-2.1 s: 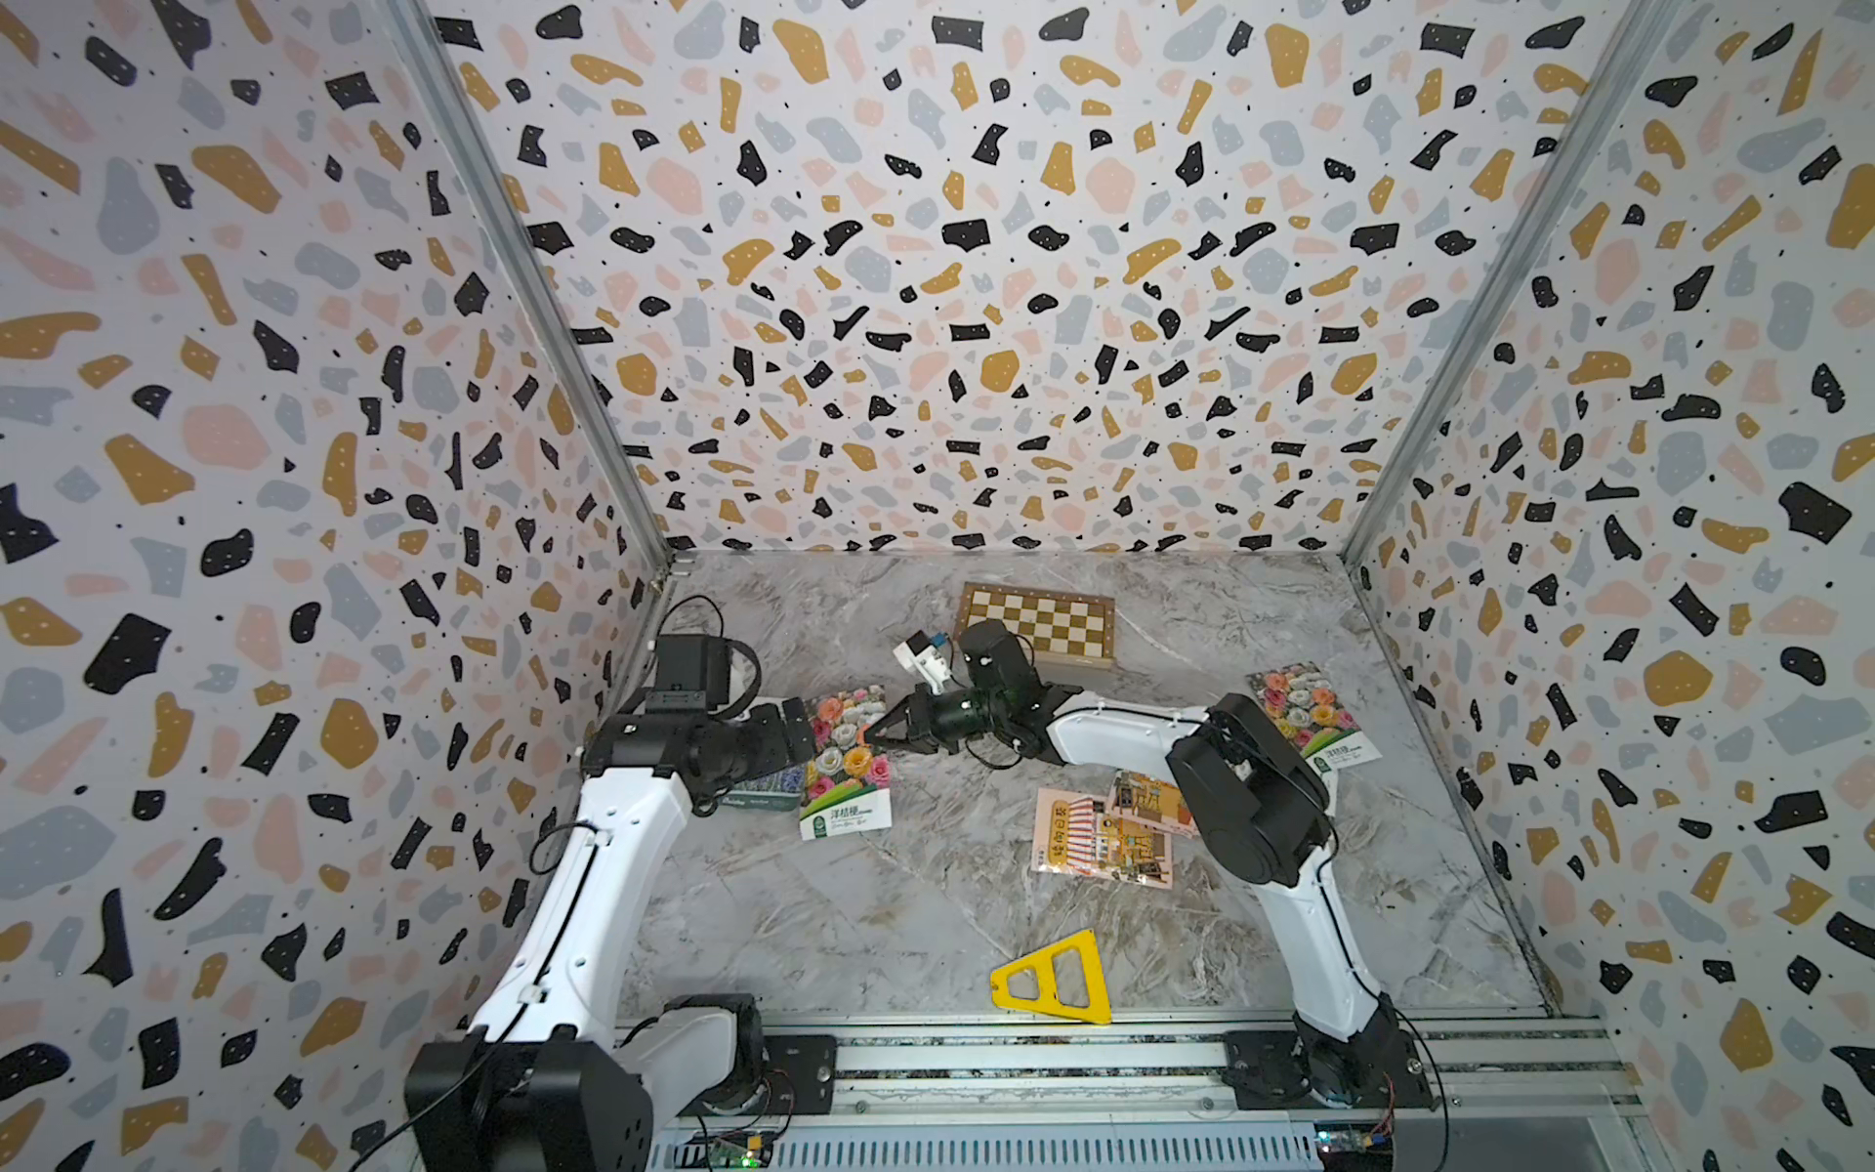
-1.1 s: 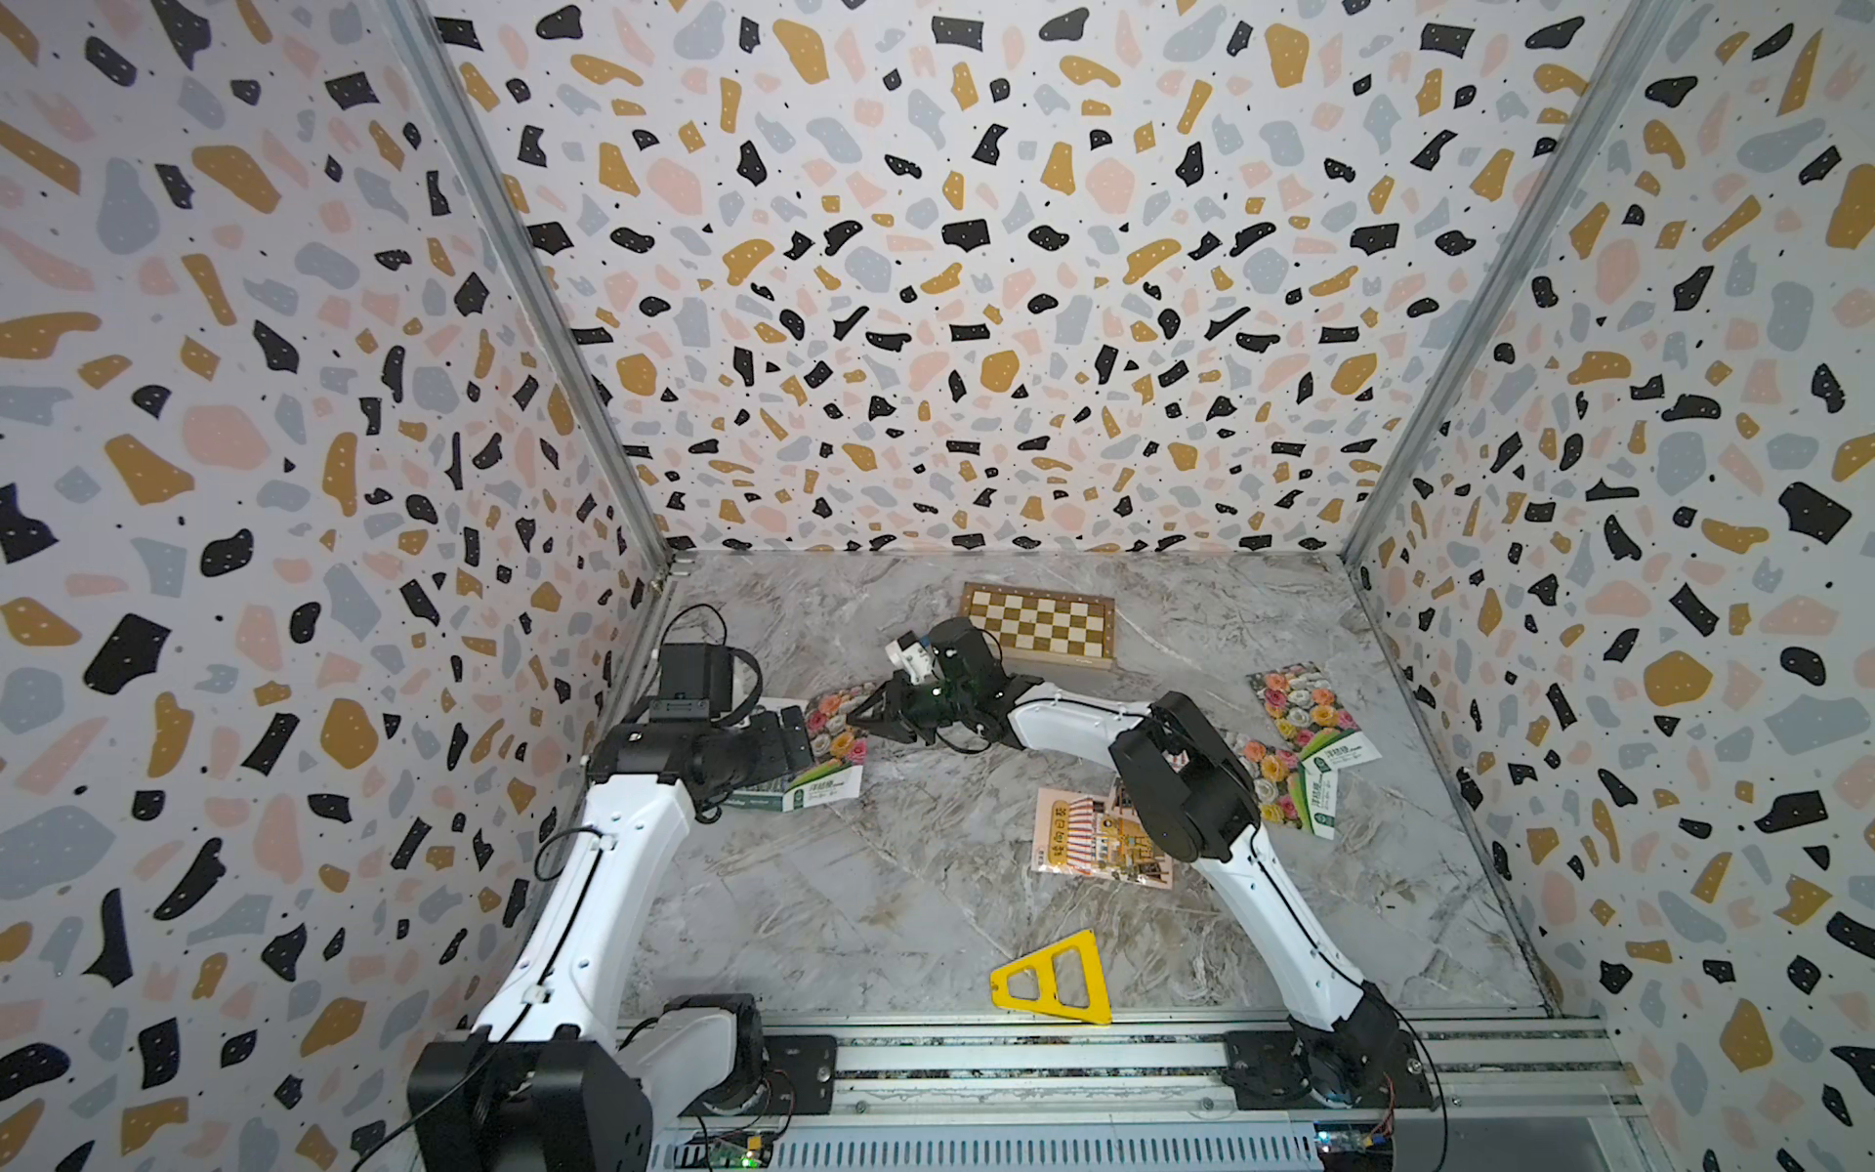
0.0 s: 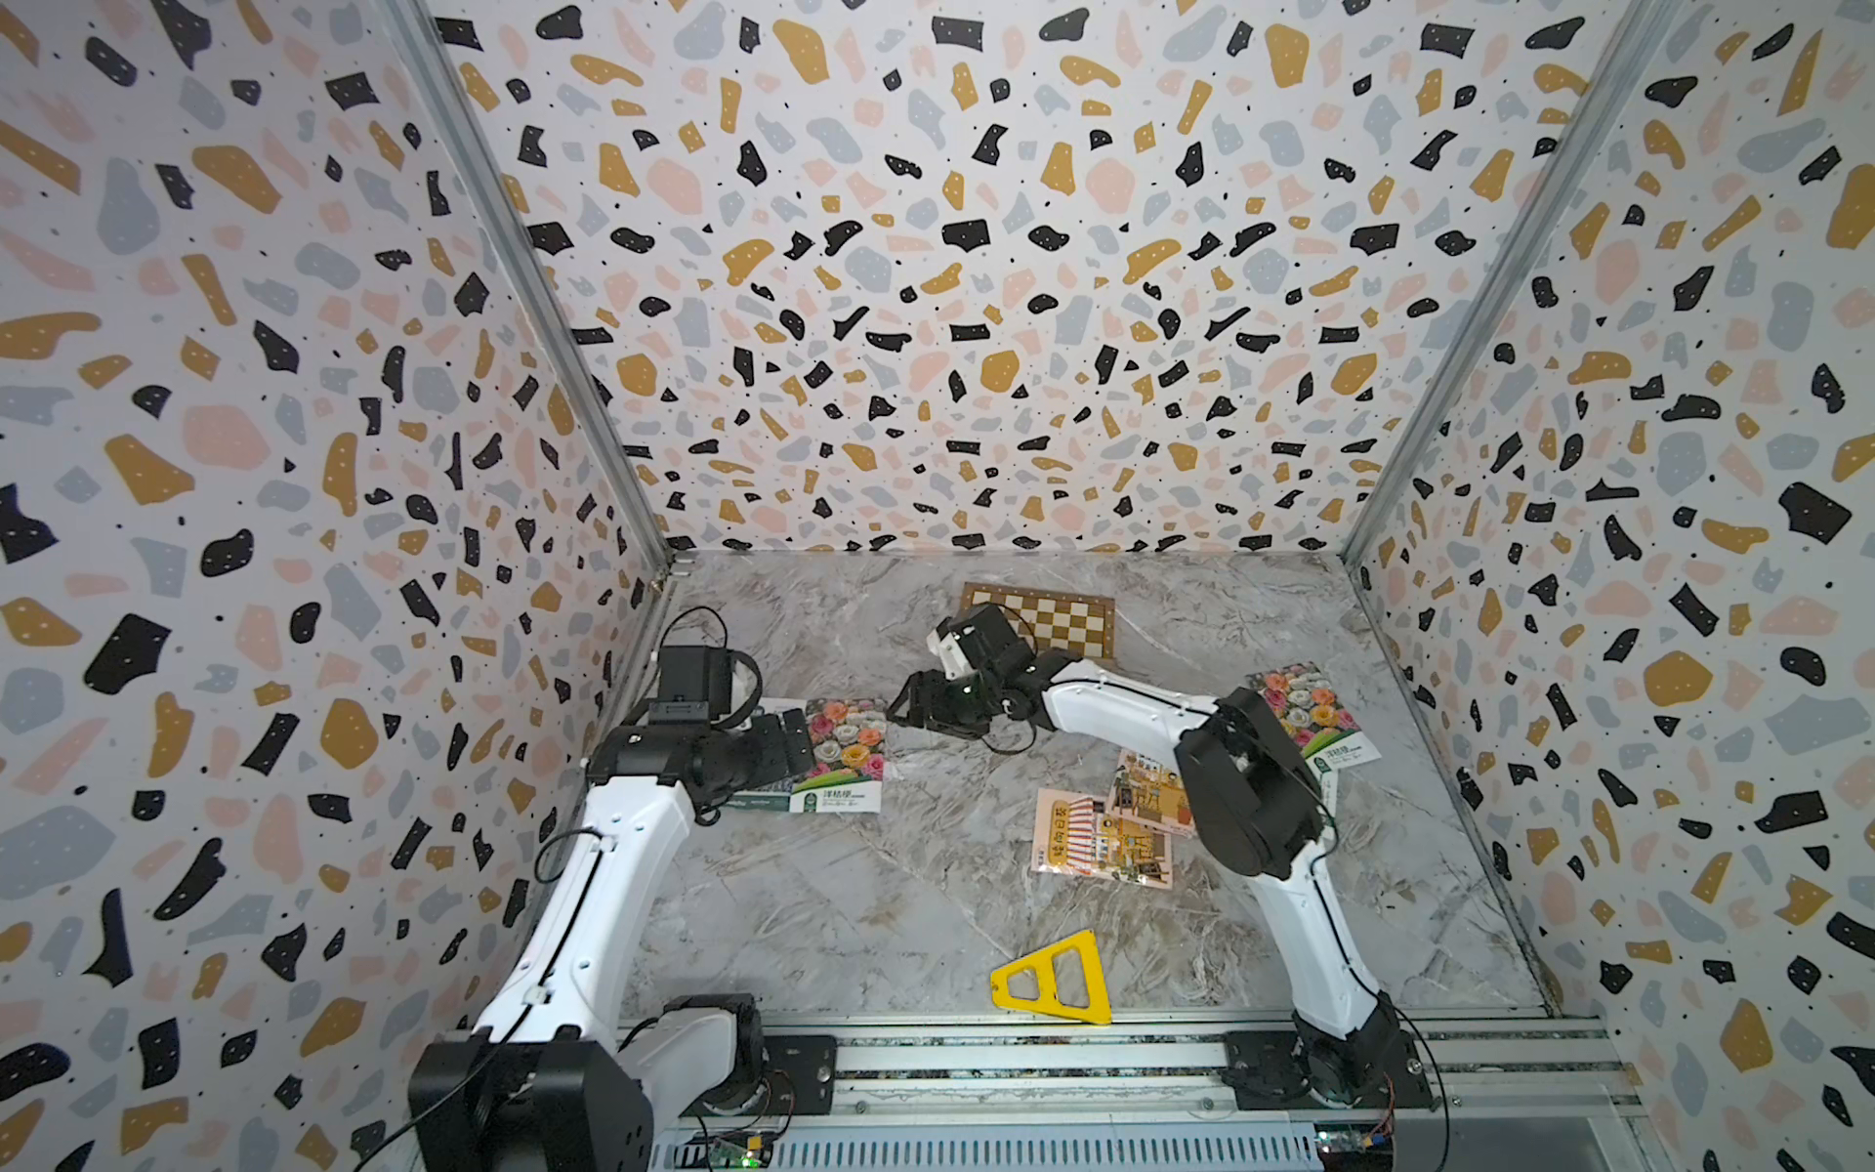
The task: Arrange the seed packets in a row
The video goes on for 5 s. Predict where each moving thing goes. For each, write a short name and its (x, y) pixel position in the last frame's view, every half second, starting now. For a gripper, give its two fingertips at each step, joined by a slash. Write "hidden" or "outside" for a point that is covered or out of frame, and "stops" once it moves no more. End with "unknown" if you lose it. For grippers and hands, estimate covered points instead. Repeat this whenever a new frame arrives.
colorful flower seed packet: (1274, 782) (1274, 782) (1274, 782) (1212, 784) (1186, 780) (1186, 779) (1184, 779) (1183, 779) (1140, 692) (1051, 662) (1017, 660)
orange striped seed packet: (1169, 771) (1169, 771) (1169, 771) (1129, 771) (1113, 771) stops
left gripper: (817, 768)/(803, 709) (841, 762)/(826, 712) (902, 712)/(873, 674) (978, 729)/(948, 689) (1068, 759)/(1044, 715) (1109, 769)/(1090, 734) (1127, 770)/(1114, 743) (1134, 771)/(1122, 750) (1092, 688)/(1086, 667) (1012, 655)/(1008, 637) (976, 648)/(973, 628)
right gripper: (885, 712)/(911, 727) (1145, 689)/(1166, 712) (1254, 741)/(1283, 770) (1202, 750)/(1231, 781) (1194, 750)/(1223, 785) (1208, 758)/(1240, 791) (1210, 761)/(1242, 791) (1210, 762)/(1242, 791) (1178, 655)/(1208, 686) (1080, 617)/(1106, 648) (1002, 621)/(1025, 646)

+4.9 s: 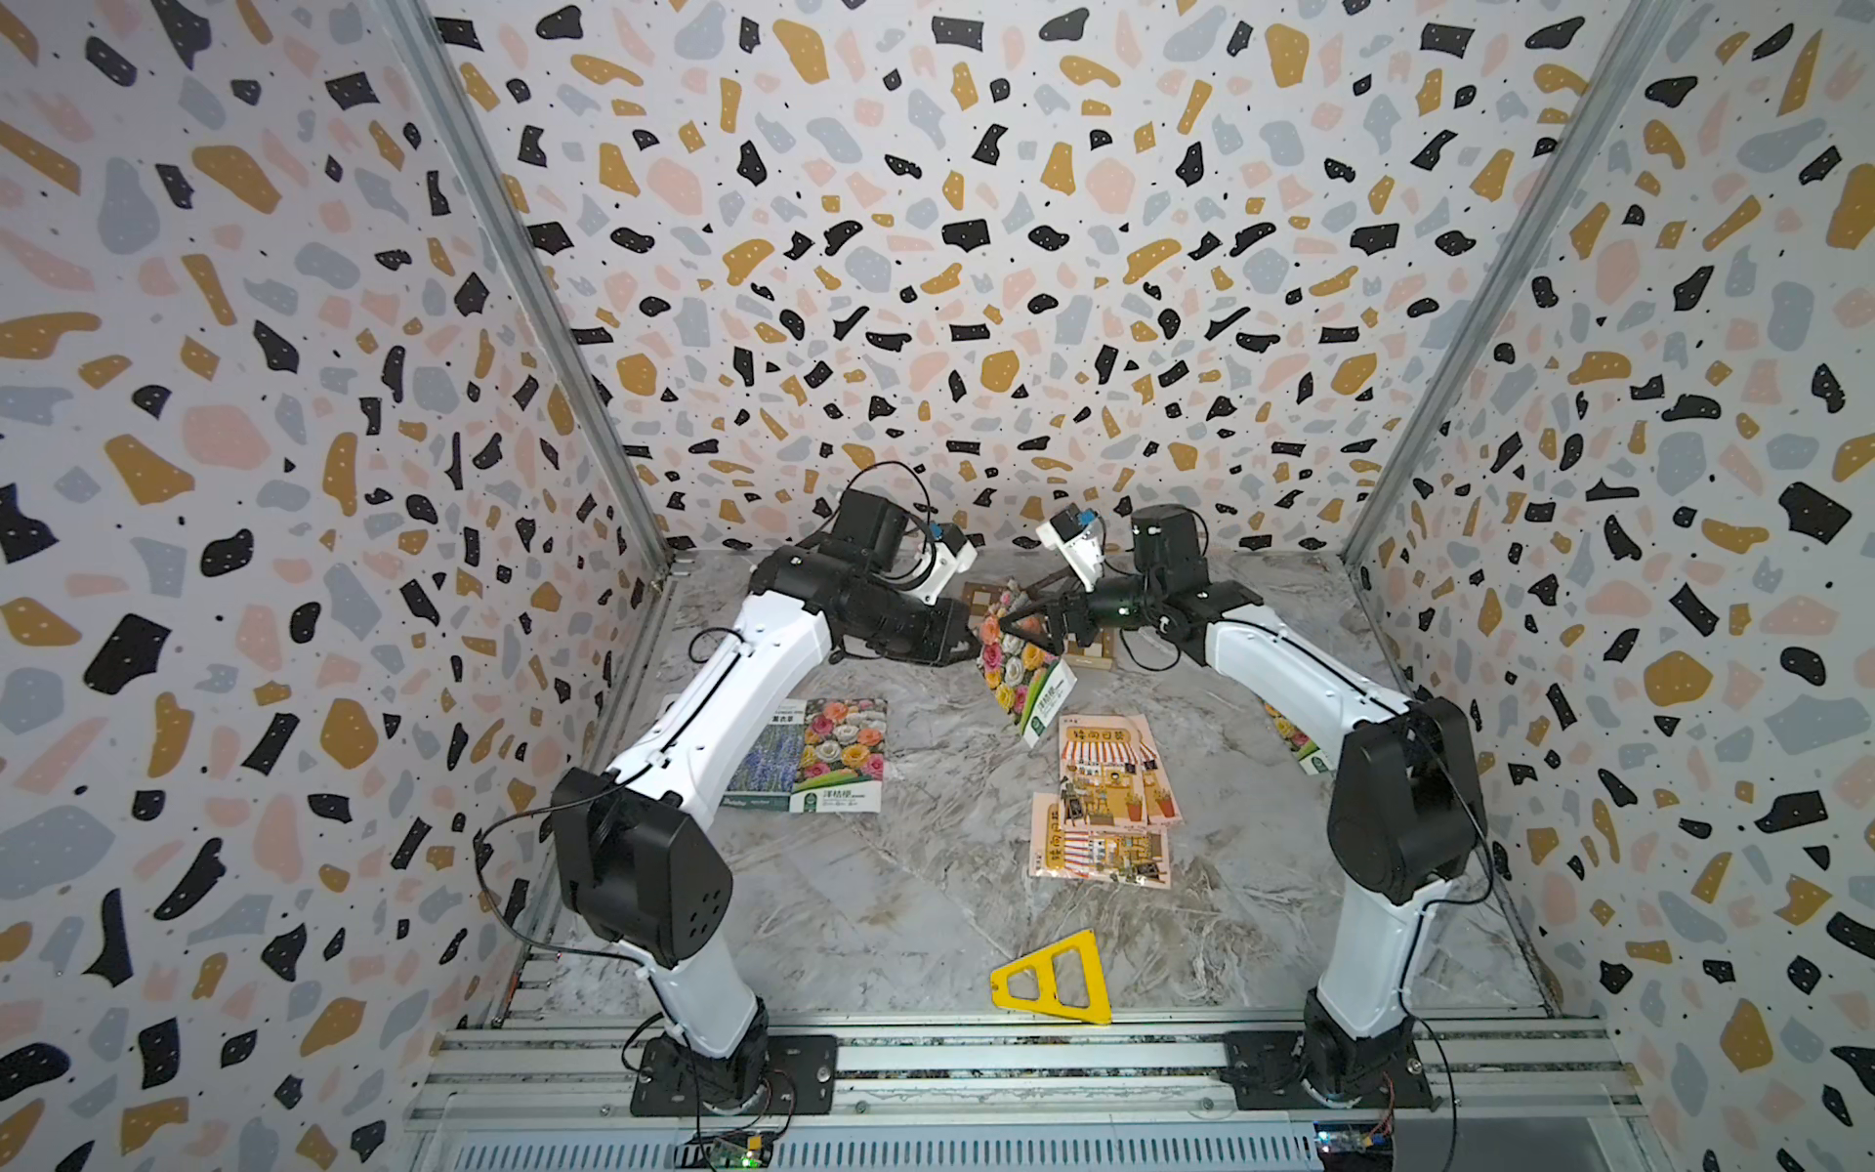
colorful flower seed packet: (1019, 659) (1005, 661) (990, 668) (969, 683) (948, 697) (920, 735) (893, 730) (891, 724) (899, 741) (911, 748) (914, 750)
left gripper: (981, 648)/(979, 630) (955, 648)/(953, 618) (924, 661)/(921, 619) (875, 695)/(871, 644) (827, 729)/(821, 669) stops
right gripper: (999, 618)/(1025, 645) (1013, 634)/(1025, 651) (1010, 650)/(1017, 659) (988, 664)/(995, 672) (965, 677)/(974, 686) (938, 713)/(946, 721) (922, 707)/(931, 716) (923, 697)/(932, 706) (929, 721)/(937, 730) (933, 723)/(954, 743) (976, 689)/(1004, 708)

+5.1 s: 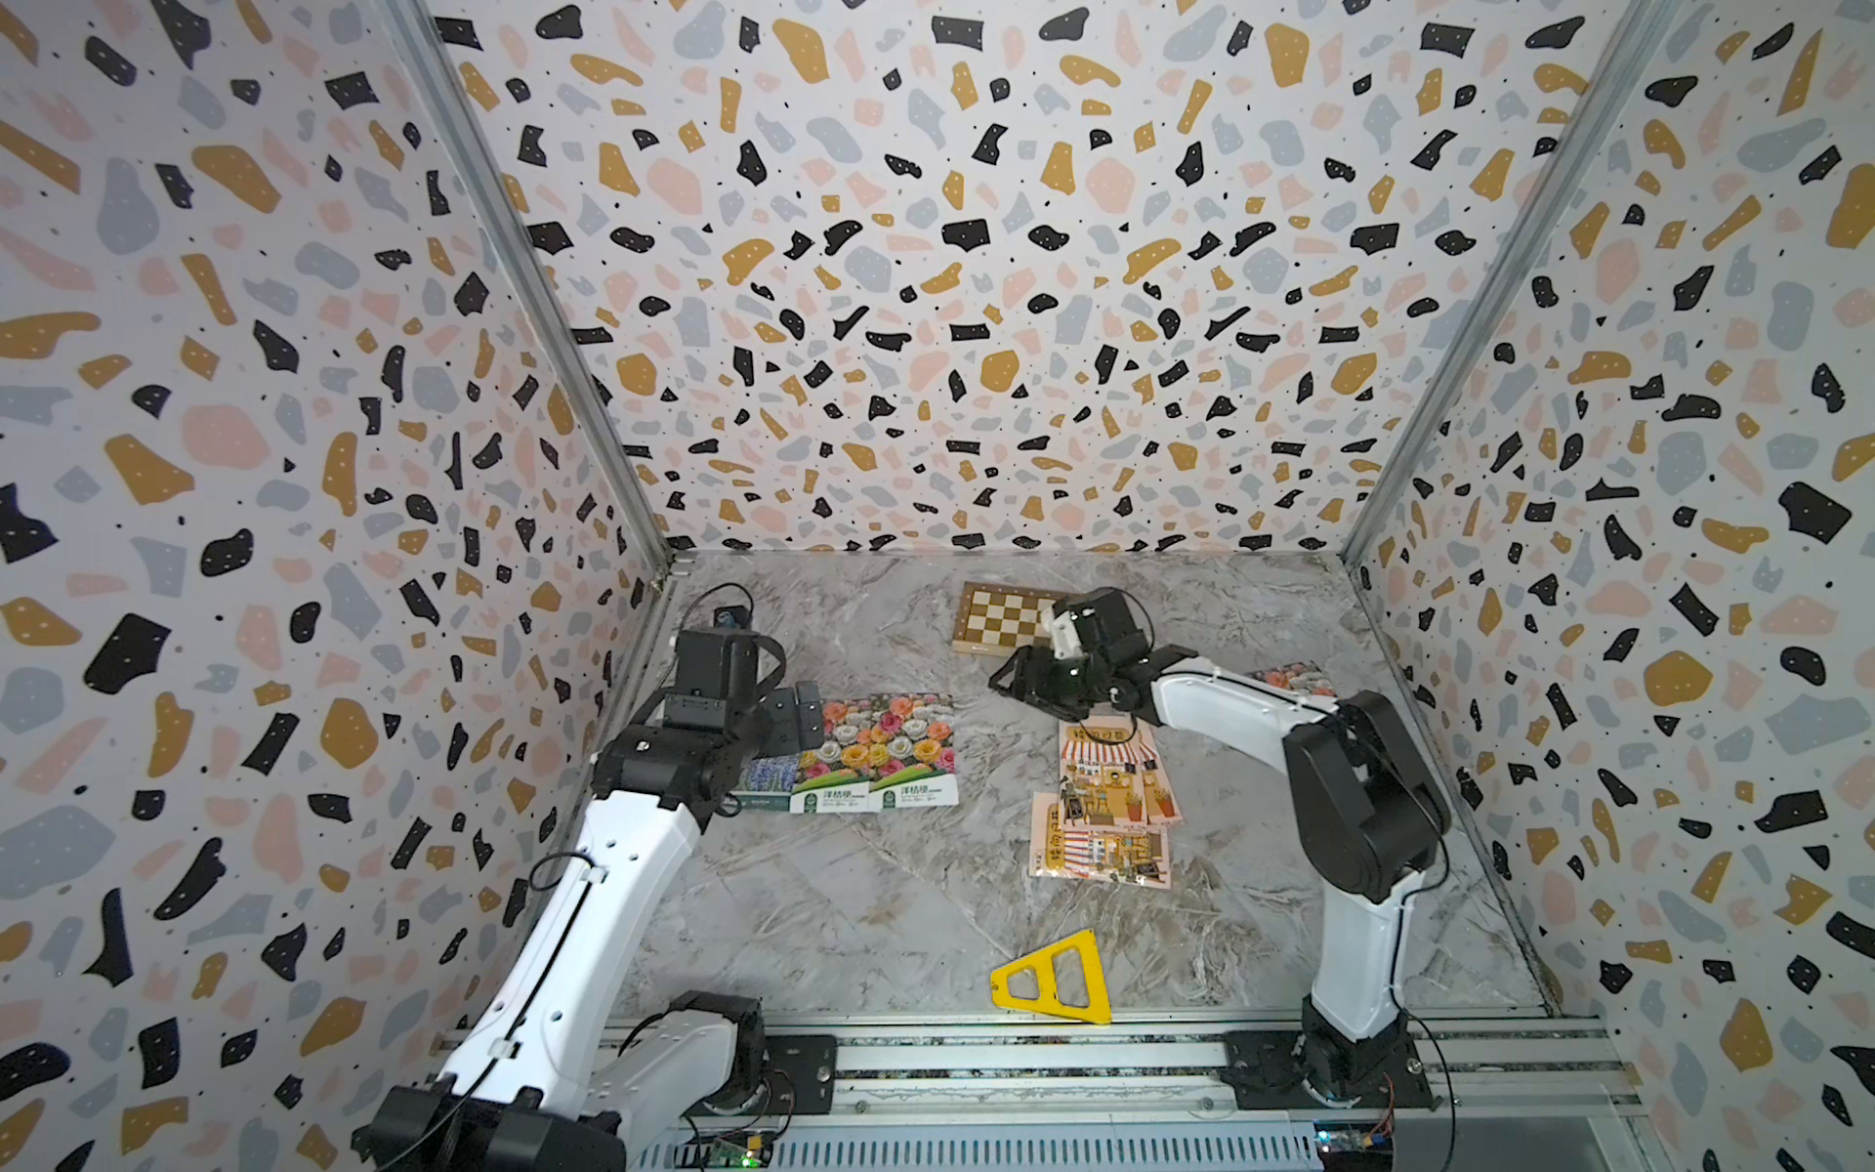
colorful flower seed packet: (1312, 715) (1314, 715) (1326, 718) (1296, 722) (1233, 750) (1233, 750) (1230, 750) (1228, 748) (1225, 747) (1225, 747) (1172, 712)
left gripper: (823, 738)/(817, 680) (832, 744)/(826, 683) (835, 744)/(829, 683) (844, 743)/(837, 684) (918, 731)/(904, 685) (1082, 720)/(1059, 679) (1164, 758)/(1144, 715) (1190, 776)/(1175, 734) (1204, 785)/(1189, 747) (1201, 785)/(1192, 762) (1154, 744)/(1145, 730)
right gripper: (987, 680)/(1017, 697) (1243, 661)/(1266, 690) (1305, 672)/(1332, 704) (1276, 692)/(1306, 717) (1224, 726)/(1252, 750) (1244, 726)/(1269, 753) (1239, 735)/(1268, 765) (1234, 735)/(1264, 765) (1230, 735)/(1260, 765) (1228, 732)/(1257, 765) (1204, 689)/(1239, 727)

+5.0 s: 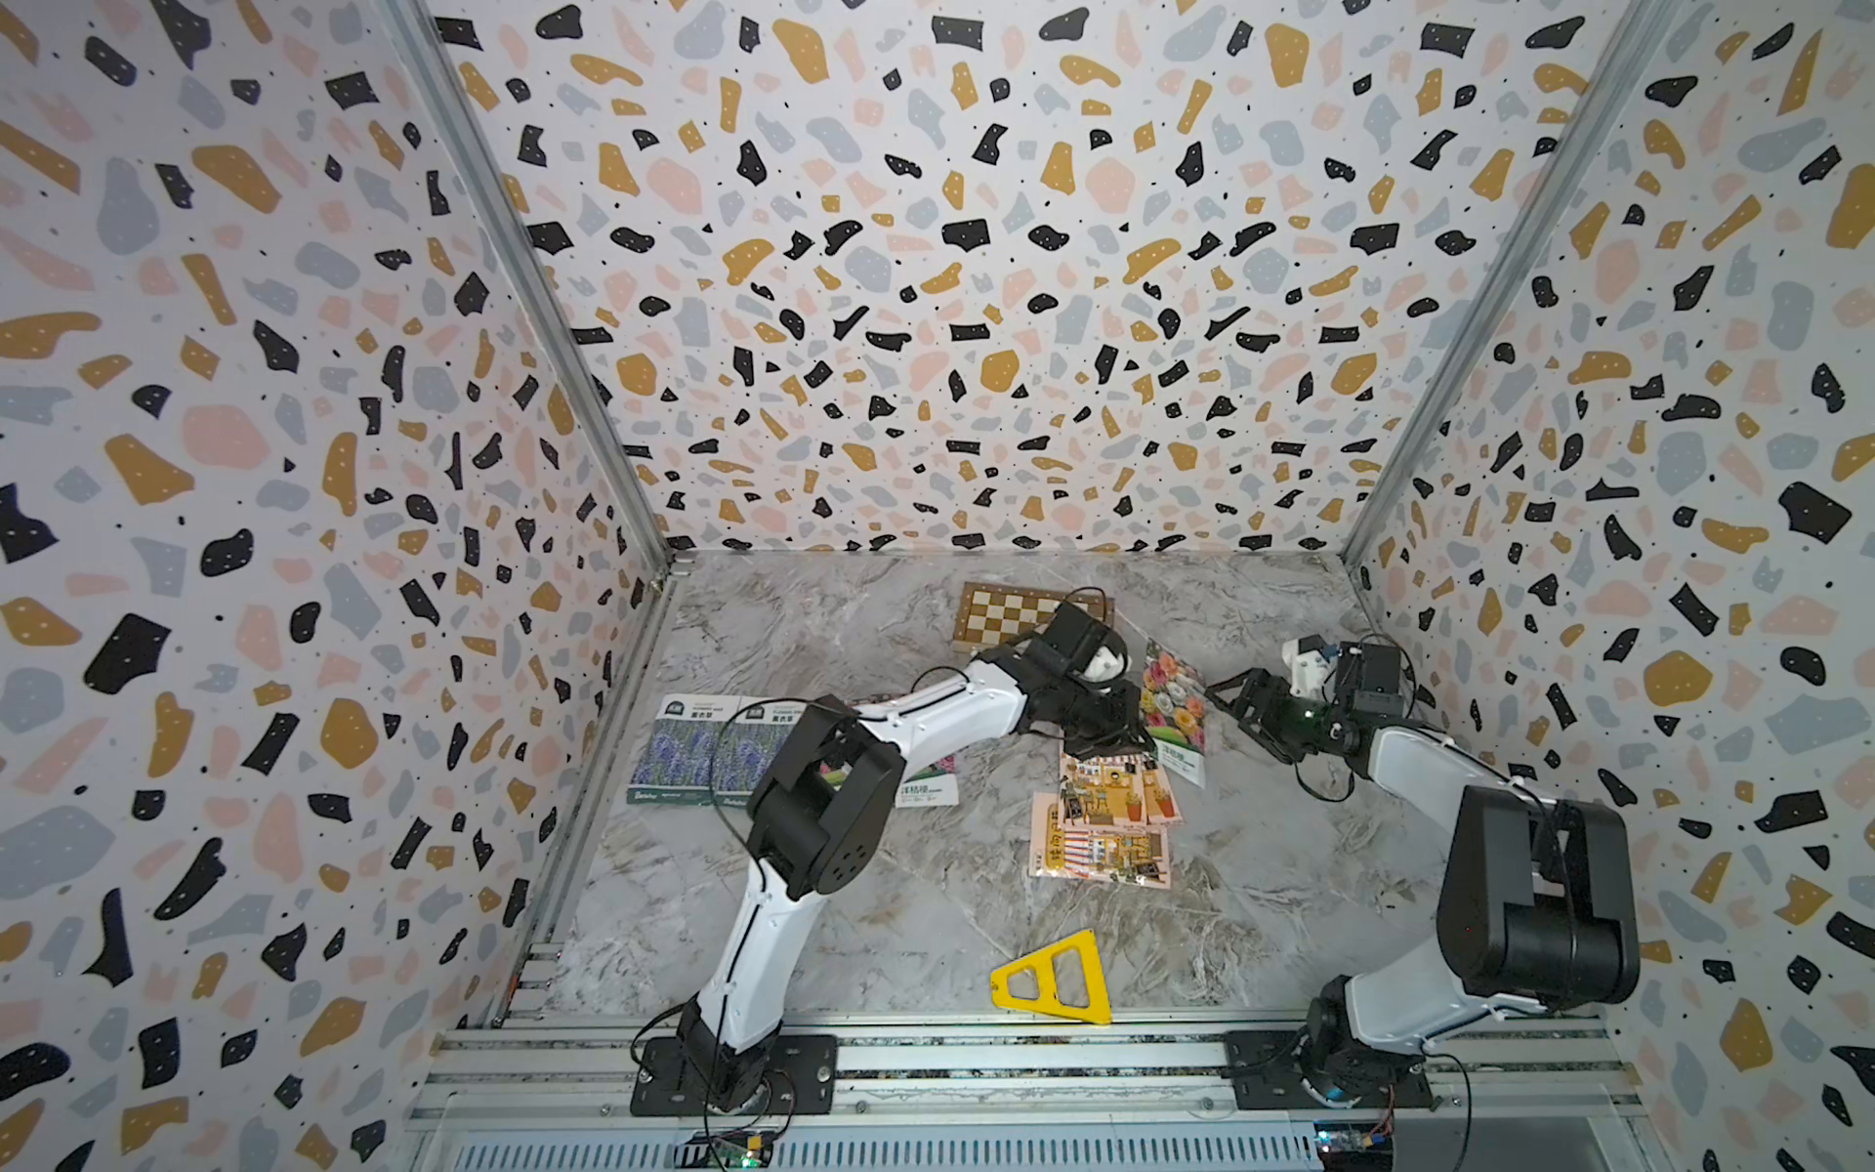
colorful flower seed packet: (1172, 712) (1069, 642) (1055, 640) (1046, 642) (1040, 681) (1002, 725) (973, 741) stops
left gripper: (1154, 744)/(1145, 730) (1055, 683)/(1046, 674) (1036, 685)/(1029, 676) (1022, 691)/(1014, 674) (962, 683)/(940, 647) (881, 706)/(869, 659) (837, 731)/(834, 674) stops
right gripper: (1204, 689)/(1239, 727) (1093, 648)/(1116, 677) (1074, 633)/(1093, 654) (1072, 636)/(1081, 645) (1062, 665)/(1071, 674) (1021, 705)/(1029, 714) (993, 718)/(1001, 727) (1001, 715)/(1010, 724) (1004, 719)/(1012, 728) (999, 713)/(1010, 724) (997, 716)/(1021, 738)

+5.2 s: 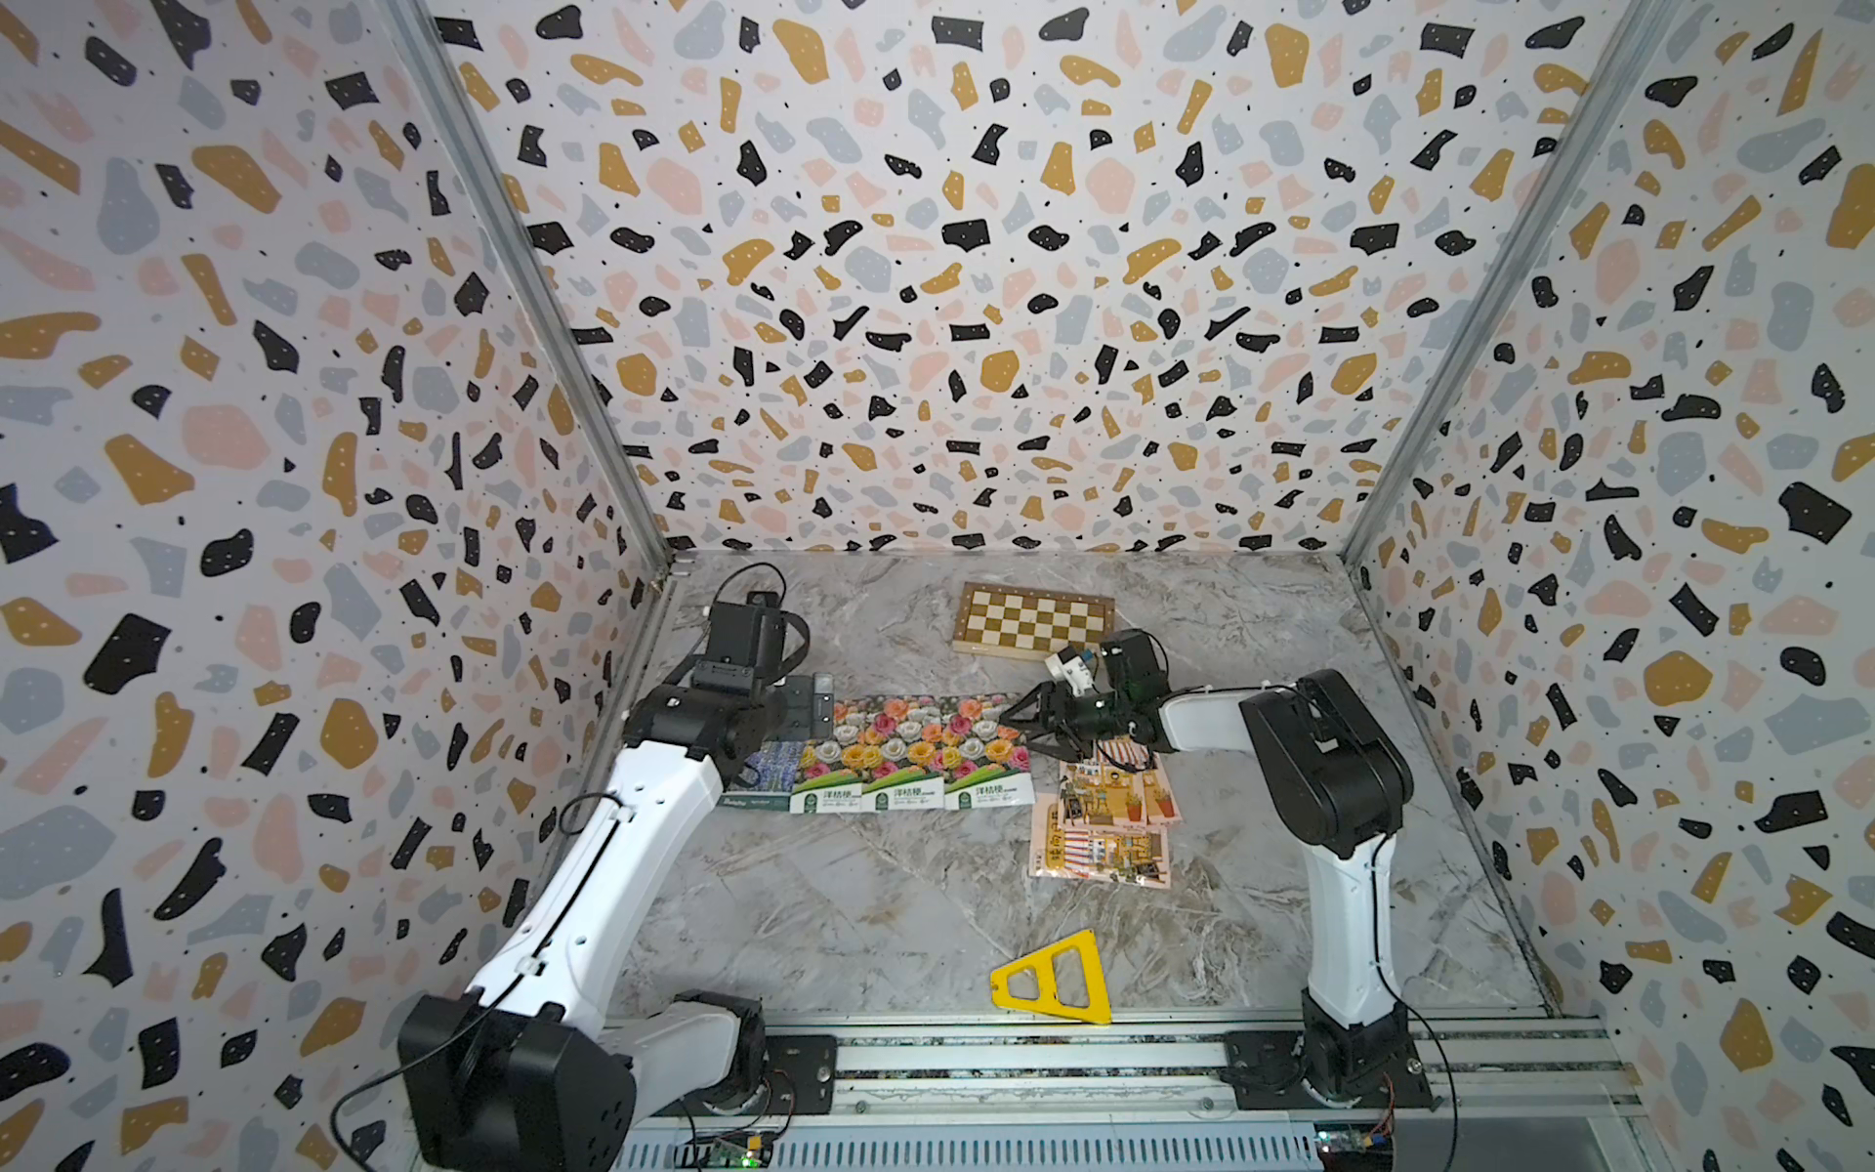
orange striped seed packet: (1102, 838) (1102, 838) (1102, 838) (1127, 845) (1143, 852) (1153, 853) (1169, 850) stops
orange striped seed packet: (1113, 771) (1113, 771) (1113, 771) (1174, 810) (1216, 838) (1232, 843) (1252, 846) stops
left gripper: (832, 735)/(829, 674) (832, 735)/(829, 674) (836, 735)/(833, 674) (859, 732)/(855, 674) (935, 745)/(927, 695) (1019, 771)/(1008, 726) (1031, 793)/(1024, 745) (1010, 798)/(1007, 748) (992, 780)/(991, 730) (980, 764)/(979, 714) (1028, 765)/(1013, 717)
right gripper: (996, 718)/(1025, 744) (1022, 703)/(1052, 727) (1025, 736)/(1054, 751) (1092, 763)/(1121, 779) (1116, 792)/(1145, 806) (1111, 805)/(1140, 818) (1123, 791)/(1152, 805) (1090, 776)/(1120, 791) (1048, 776)/(1077, 789) (1016, 774)/(1045, 786) (1095, 765)/(1126, 781)

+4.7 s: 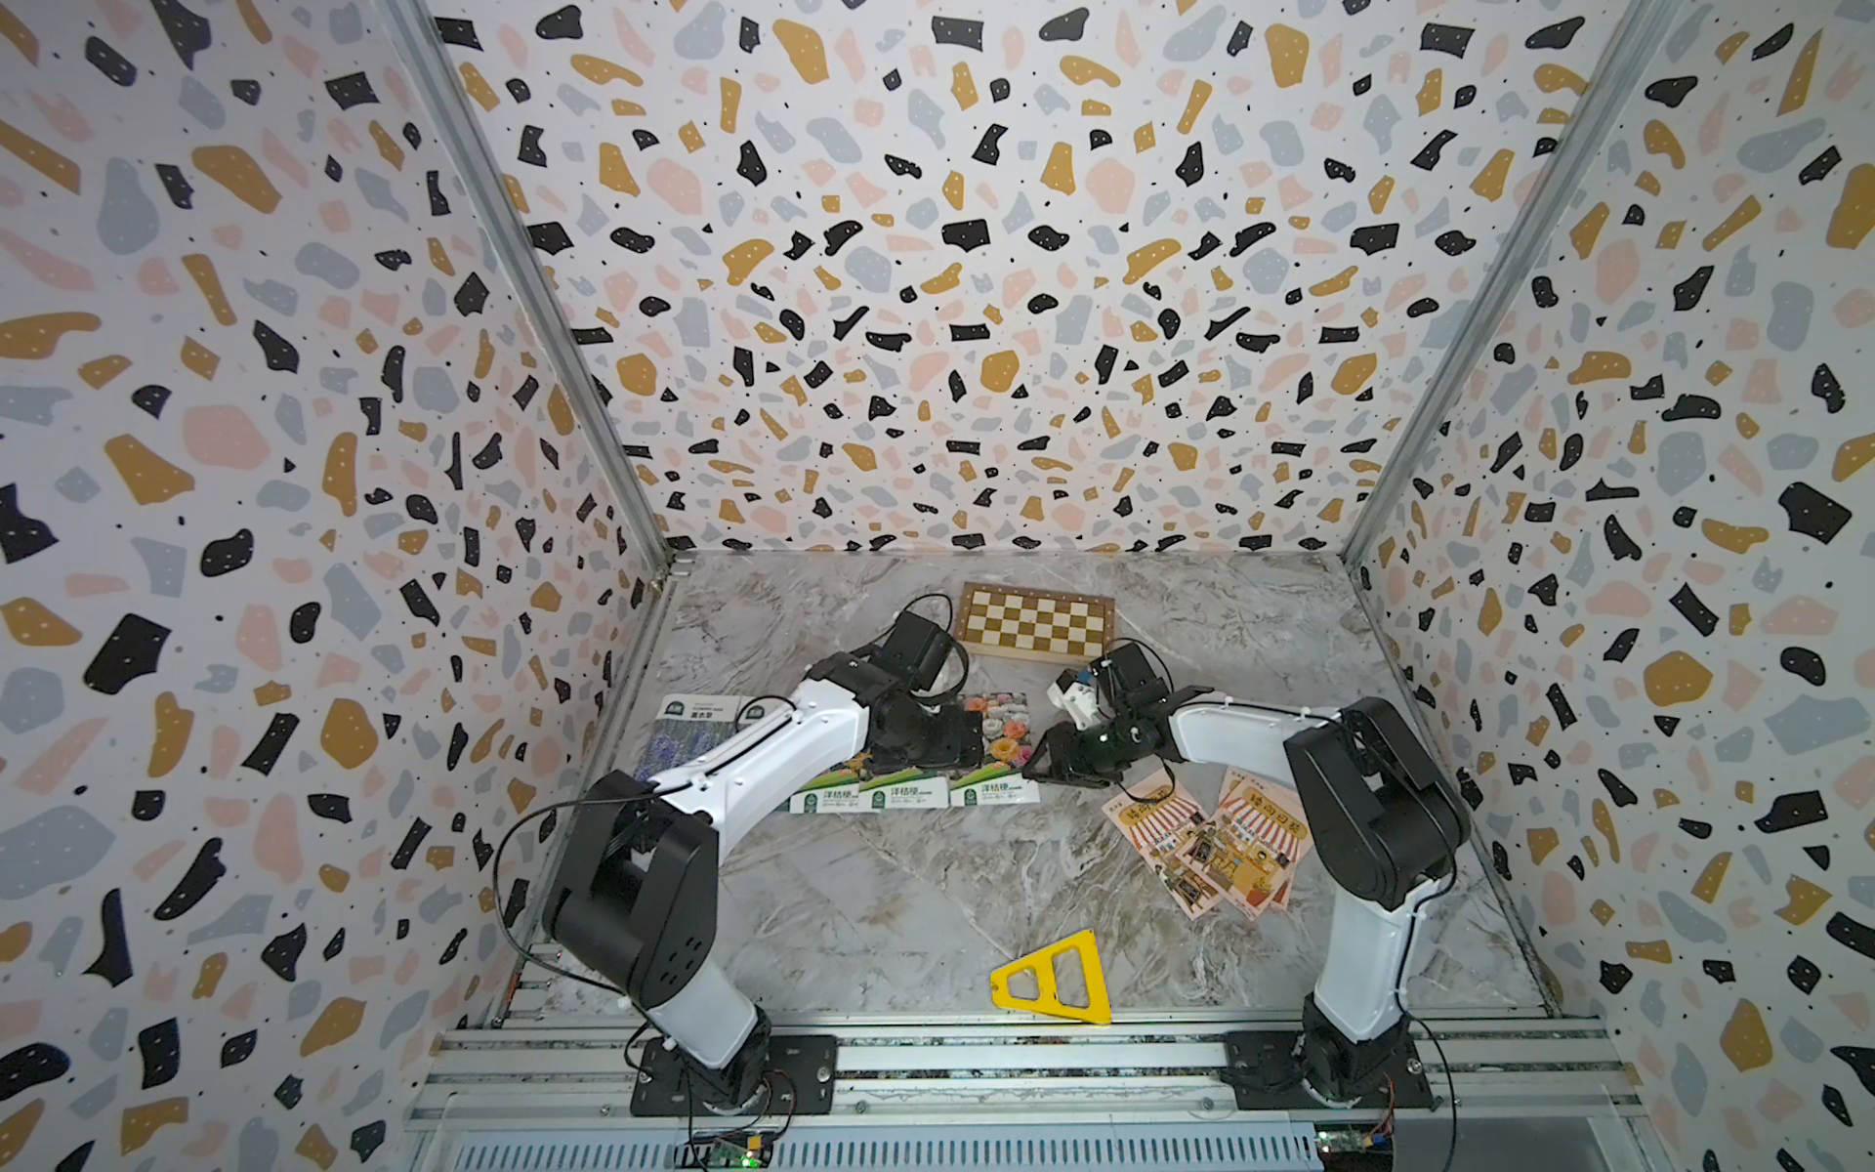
orange striped seed packet: (1169, 850) (1169, 850) (1175, 847) (1178, 844) (1177, 843) (1175, 835) (1172, 827) (1167, 829) (1090, 738) (1081, 706) (1072, 686)
left gripper: (984, 762)/(981, 712) (1058, 768)/(1034, 721) (1110, 809)/(1087, 765) (1121, 814)/(1101, 780) (1147, 810)/(1129, 787) (1162, 785)/(1147, 770) (1142, 780)/(1130, 765) (1137, 784)/(1125, 770) (1076, 691)/(1064, 679) (1060, 653)/(1052, 645) (1052, 639)/(1043, 630)
right gripper: (1019, 771)/(1049, 782) (1145, 762)/(1178, 779) (1160, 782)/(1192, 803) (1163, 783)/(1196, 806) (1163, 788)/(1198, 812) (1166, 788)/(1198, 815) (1166, 788)/(1201, 817) (1161, 778)/(1196, 810) (1135, 728)/(1175, 760) (1078, 694)/(1107, 718) (1075, 689)/(1096, 709)

